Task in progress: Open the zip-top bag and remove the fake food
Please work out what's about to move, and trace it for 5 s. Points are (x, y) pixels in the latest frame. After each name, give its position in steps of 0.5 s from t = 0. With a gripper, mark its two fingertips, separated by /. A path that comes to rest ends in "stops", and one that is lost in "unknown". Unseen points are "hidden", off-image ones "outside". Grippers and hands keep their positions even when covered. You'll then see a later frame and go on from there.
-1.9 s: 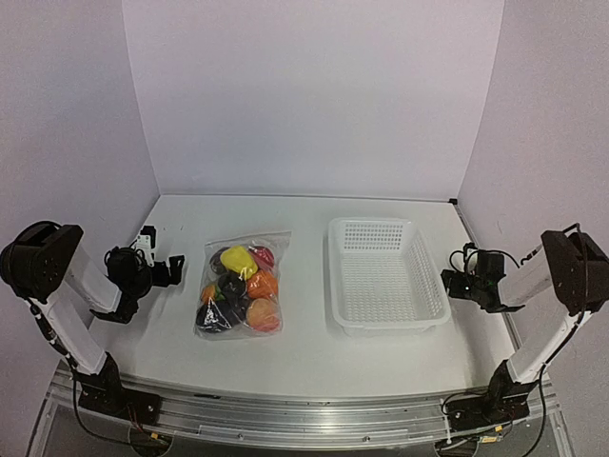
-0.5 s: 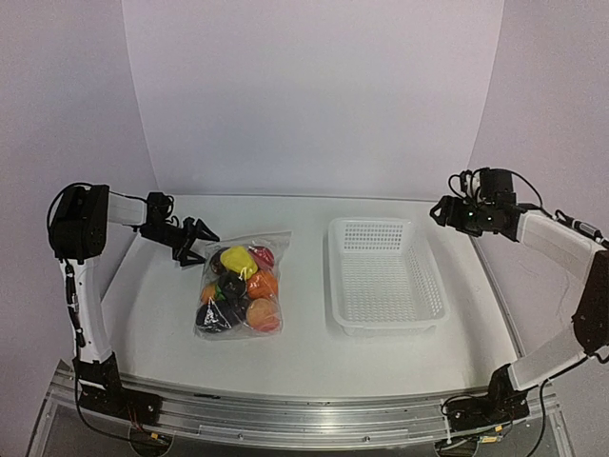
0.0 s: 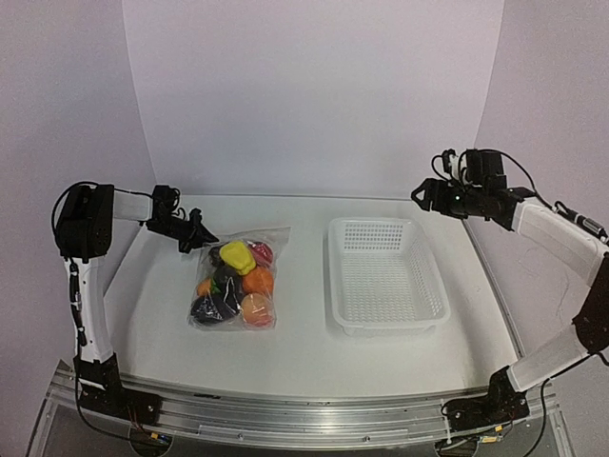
clear zip-top bag of fake food: (237, 280) (242, 234) (238, 242) (239, 244) (242, 245) (249, 245) (247, 240) (244, 241) (240, 245) (242, 250) (243, 250)
dark red apple: (223, 257) (229, 220) (228, 238) (229, 241) (234, 241) (244, 239) (243, 236) (241, 238) (232, 242) (236, 248) (235, 247)
bright red round fruit: (258, 254) (266, 234) (261, 254) (262, 258) (265, 250) (272, 237) (274, 233) (276, 239) (266, 249) (271, 254) (270, 253)
yellow bell pepper: (238, 257) (234, 258) (228, 267) (228, 270) (239, 270) (260, 268) (259, 266) (257, 271) (240, 274) (245, 280) (245, 280)
robot's left gripper: (218, 241)/(218, 241) (228, 181)/(228, 181) (237, 204)/(237, 204) (237, 203)/(237, 203) (216, 171)/(217, 199) (225, 178)/(218, 206) (229, 174)/(227, 195) (230, 181)/(230, 181) (227, 192)/(227, 192) stops
robot's right gripper: (412, 195)/(435, 201) (329, 159)/(352, 159) (245, 196)/(265, 181) (244, 209)/(249, 203) (250, 216)/(250, 216) (248, 200)/(248, 200) (245, 186)/(245, 186) (246, 187)/(246, 187) (242, 209)/(247, 192) (228, 174)/(236, 159) (227, 185)/(231, 177)

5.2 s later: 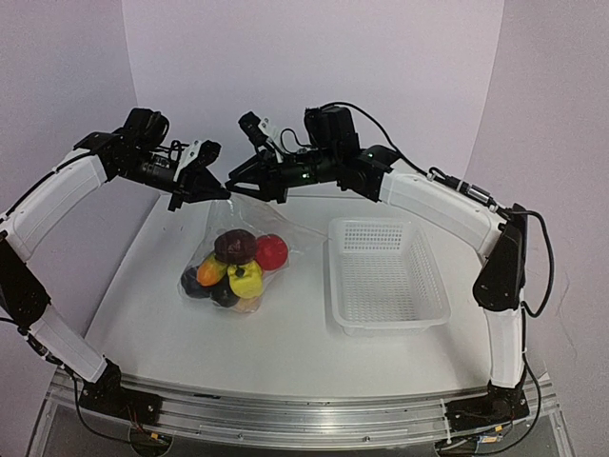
clear zip-top bag of fake food: (243, 249) (243, 248) (241, 247) (232, 237) (228, 221) (228, 227) (226, 247) (226, 251) (226, 252) (227, 251) (238, 253)
dark red apple: (235, 247) (235, 246) (234, 244) (226, 230) (215, 218) (214, 223) (215, 243) (213, 250) (213, 250) (215, 242) (228, 231)
bright red round fruit: (270, 252) (270, 251) (267, 248) (261, 236) (252, 230) (251, 235) (251, 252) (249, 261) (249, 262) (247, 259) (237, 260)
yellow bell pepper: (245, 280) (245, 279) (245, 276) (238, 265) (224, 256) (223, 261) (222, 277) (219, 283) (220, 283) (218, 278) (223, 270)
robot's left gripper: (230, 194)/(230, 194) (230, 193)/(230, 193) (228, 191)/(227, 191) (218, 171)/(218, 171) (211, 158)/(210, 158) (210, 162)/(210, 162) (211, 196)/(211, 196) (210, 200)/(210, 200) (210, 200)/(210, 201) (213, 183)/(212, 186) (214, 149)/(226, 169)
robot's right gripper: (227, 187)/(231, 179) (229, 187)/(230, 186) (238, 193)/(239, 192) (264, 199)/(264, 198) (309, 216)/(309, 215) (314, 223)/(315, 223) (293, 213)/(306, 194) (262, 224)/(271, 213) (259, 224)/(267, 213) (240, 226)/(240, 226) (233, 206)/(233, 206)

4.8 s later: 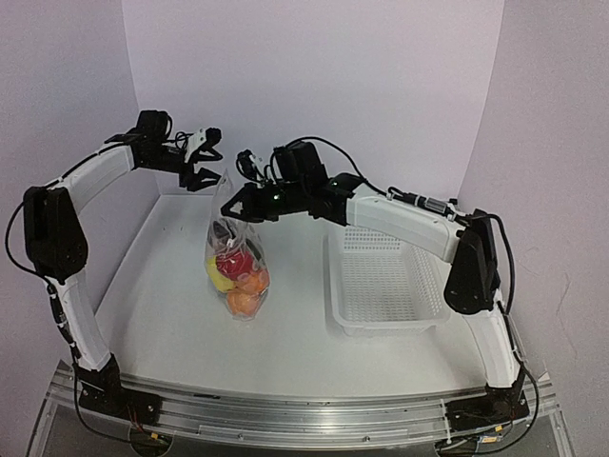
clear zip-top bag of fake food: (236, 254) (242, 252) (242, 251) (241, 252) (214, 231) (210, 234) (231, 263) (234, 268) (232, 268) (234, 268) (231, 261)
dark red apple: (226, 233) (230, 229) (228, 229) (227, 229) (212, 212) (223, 222) (251, 254) (253, 259) (253, 257) stops
bright red round fruit: (234, 263) (241, 255) (240, 256) (238, 254) (213, 243) (216, 253) (241, 281) (241, 287) (243, 285) (241, 285) (245, 278)
yellow bell pepper: (221, 272) (226, 266) (226, 267) (224, 266) (198, 237) (195, 233) (216, 255) stops
robot's left gripper: (220, 157)/(223, 179) (207, 140)/(227, 143) (221, 179)/(238, 179) (225, 198)/(232, 198) (195, 157)/(196, 157) (224, 205)/(224, 205) (263, 239)/(263, 239) (262, 231)/(262, 231) (260, 232)/(260, 232) (268, 232)/(268, 232) (268, 228)/(268, 228)
robot's right gripper: (224, 211)/(224, 211) (241, 201)/(241, 201) (236, 205)/(236, 205) (235, 202)/(235, 202) (219, 186)/(219, 186) (248, 252)/(248, 252) (278, 238)/(293, 237) (252, 245)/(258, 244) (257, 264)/(262, 263) (250, 258)/(259, 255) (243, 245)/(265, 239)

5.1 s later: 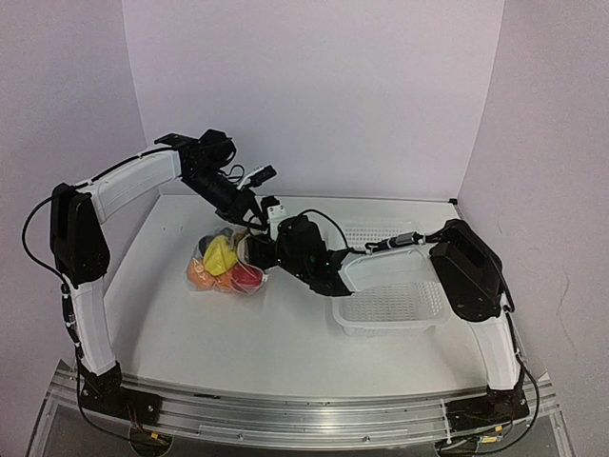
clear zip-top bag of fake food: (230, 259) (236, 255) (238, 255) (243, 258) (245, 261) (245, 263) (245, 263) (245, 264) (245, 261) stops
dark red apple: (254, 251) (259, 253) (260, 250) (266, 253) (268, 255) (268, 256) (268, 257) (268, 257) (267, 256) (270, 253) (271, 251)
bright red round fruit: (246, 276) (255, 272) (255, 271) (260, 276) (261, 279) (261, 281) (263, 279) (265, 277) (266, 276) (268, 272) (268, 269)
yellow bell pepper: (220, 255) (225, 257) (225, 257) (230, 260) (232, 262) (232, 262) (233, 261) (233, 259) (238, 256) (242, 249) (244, 246)
robot's left gripper: (267, 228)/(267, 228) (267, 230)/(267, 230) (267, 226)/(268, 226) (268, 226)/(268, 226) (269, 224)/(269, 224) (274, 228)/(274, 228) (258, 222)/(267, 226) (202, 209)/(222, 208) (211, 238)/(229, 238) (218, 235)/(225, 237) (220, 233)/(223, 235)
robot's right gripper: (244, 241)/(268, 234) (247, 241)/(271, 234) (254, 235)/(264, 231) (265, 249)/(268, 248) (264, 242)/(270, 240) (259, 246)/(273, 242) (261, 250)/(277, 246) (262, 253)/(281, 249) (260, 247)/(282, 245) (261, 242)/(283, 241) (264, 242)/(284, 243)

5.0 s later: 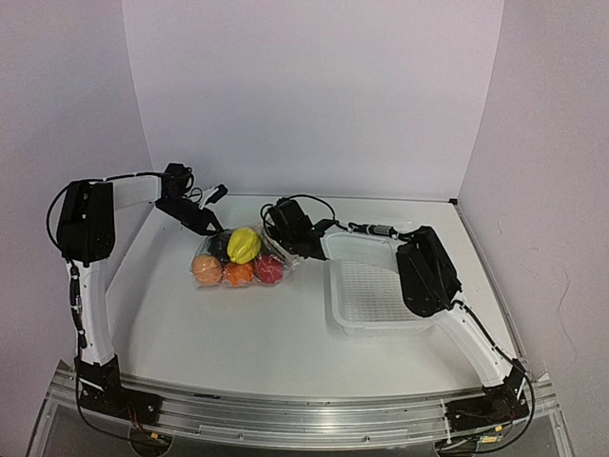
clear zip-top bag of fake food: (244, 258) (242, 265) (238, 273) (229, 277) (230, 275) (232, 274) (232, 274) (230, 276) (226, 279) (218, 282) (219, 282)
dark red apple: (271, 251) (273, 262) (270, 269) (281, 273) (309, 259) (366, 239) (385, 265) (399, 262) (392, 262) hidden (394, 262)
bright red round fruit: (268, 268) (263, 277) (259, 286) (256, 287) (258, 281) (260, 279) (260, 279) (260, 280) (258, 284) (252, 290) (269, 284)
yellow bell pepper: (244, 246) (242, 253) (238, 262) (230, 265) (227, 264) (228, 264) (228, 264) (228, 264) (226, 268) (222, 271) (231, 274)
robot's left gripper: (220, 233)/(222, 234) (215, 244)/(215, 244) (212, 252)/(212, 252) (205, 251)/(205, 251) stops
robot's right gripper: (265, 243)/(284, 243) (264, 258)/(284, 258) (258, 265)/(277, 265) (267, 273)/(286, 271) (286, 244)/(305, 247) (365, 227)/(386, 229) (341, 224)/(368, 221) (274, 269)/(290, 267) (250, 278)/(274, 273) (242, 292)/(261, 282) (257, 287)/(275, 277)

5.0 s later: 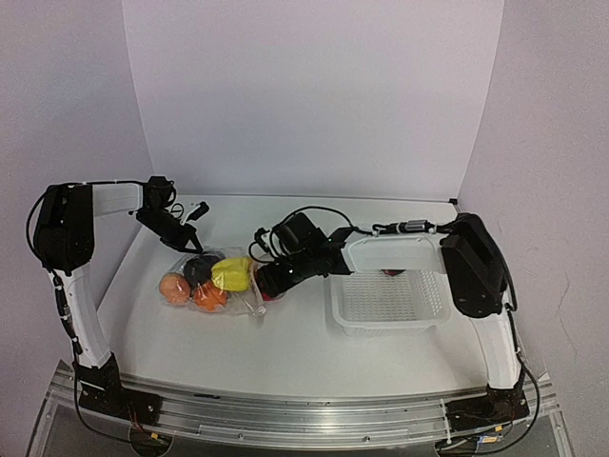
bright red round fruit: (270, 284) (341, 236) (369, 238) (367, 258) (366, 266) hidden (366, 264) (366, 264) hidden hidden hidden
yellow bell pepper: (232, 274) (241, 285) (244, 289) (244, 289) (243, 292) (242, 297) (242, 297) (242, 297) (241, 297) (241, 294) (270, 272)
robot's right gripper: (259, 285)/(278, 275) (321, 223)/(344, 220) (349, 244)/(382, 240) (290, 264)/(306, 248) (261, 288)/(272, 268) (255, 303)/(263, 280) (258, 303)/(266, 280) (261, 302)/(268, 284) (238, 306)/(246, 280) (237, 309)/(244, 292) (274, 280)/(286, 261)

